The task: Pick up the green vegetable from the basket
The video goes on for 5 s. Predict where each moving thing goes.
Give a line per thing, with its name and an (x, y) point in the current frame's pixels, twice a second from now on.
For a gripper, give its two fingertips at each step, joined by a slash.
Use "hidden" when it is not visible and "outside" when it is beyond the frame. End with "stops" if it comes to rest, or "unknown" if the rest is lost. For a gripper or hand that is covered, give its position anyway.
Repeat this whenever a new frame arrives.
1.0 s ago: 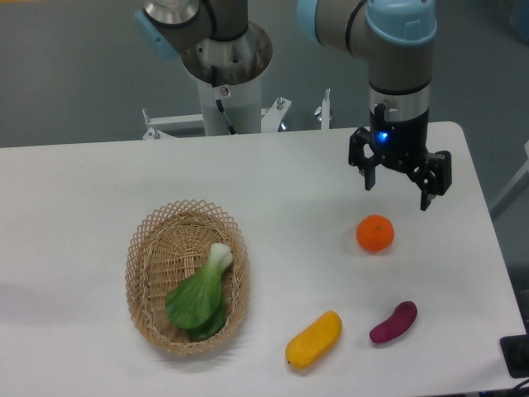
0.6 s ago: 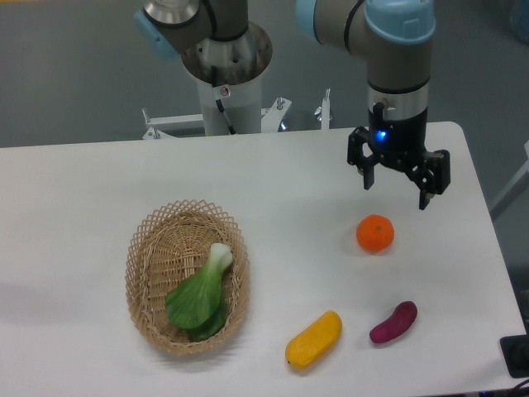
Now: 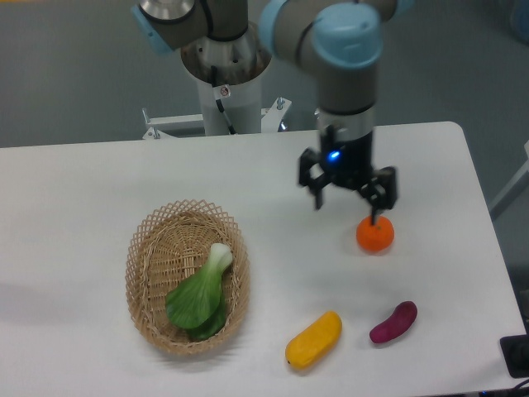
green bok choy: (200, 296) (200, 296) (200, 296) (200, 296) (200, 296) (199, 296) (197, 298) (207, 299) (250, 292) (310, 276) (343, 267)
gripper: (372, 217)/(322, 203) (276, 261)/(229, 248) (223, 273)/(182, 255) (212, 276)/(175, 256) (225, 279)/(188, 260) (221, 279)/(195, 266) (215, 278)/(202, 272) (225, 277)/(212, 271) (264, 272)/(249, 265) (339, 253)/(323, 246) (372, 244)/(355, 237)

